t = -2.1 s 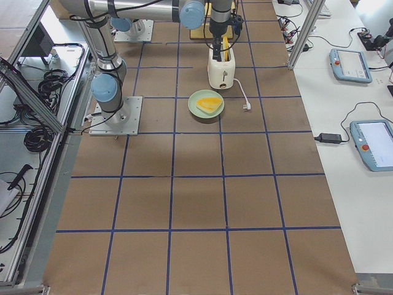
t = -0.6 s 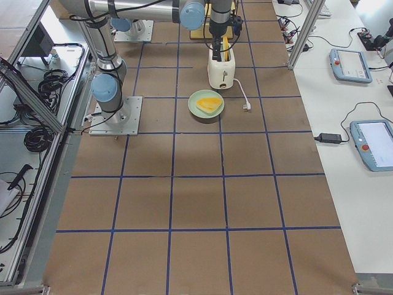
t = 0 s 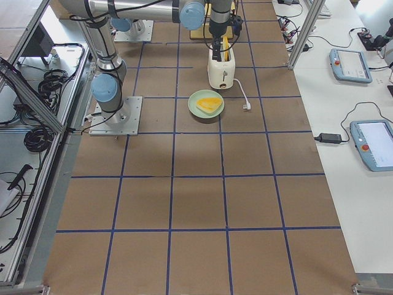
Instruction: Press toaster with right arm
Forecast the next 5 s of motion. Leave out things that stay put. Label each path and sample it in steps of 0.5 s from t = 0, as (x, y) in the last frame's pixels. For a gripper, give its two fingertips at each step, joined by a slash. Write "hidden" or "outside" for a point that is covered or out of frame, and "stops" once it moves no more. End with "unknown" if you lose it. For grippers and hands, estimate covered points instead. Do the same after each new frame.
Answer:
robot's right gripper: (214, 46)/(214, 59) (213, 46)/(214, 59) (213, 46)/(214, 59) (213, 46)/(214, 59) (212, 46)/(215, 60) (213, 51)/(223, 62) (220, 63)/(233, 69) (224, 71)/(227, 71) (223, 74)/(224, 74) (224, 73)/(225, 73) (222, 76)/(224, 76)

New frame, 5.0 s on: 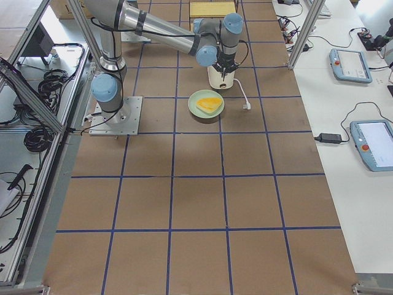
robot's right gripper: (222, 76)/(224, 76) (220, 78)/(221, 78) (217, 79)/(219, 79) (217, 78)/(218, 78) (219, 77)/(221, 77) (217, 80)/(220, 80) (216, 81)/(219, 80) (216, 81)/(218, 81) (215, 82)/(218, 82) stops

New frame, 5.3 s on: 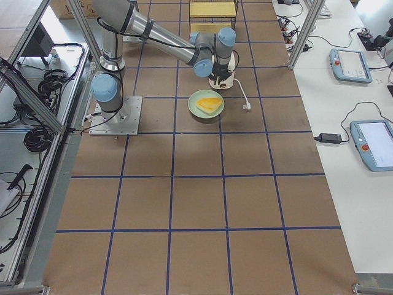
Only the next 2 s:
robot's right gripper: (215, 84)/(218, 84) (216, 76)/(220, 76) (204, 61)/(218, 62) (198, 49)/(210, 59) (195, 41)/(199, 54)

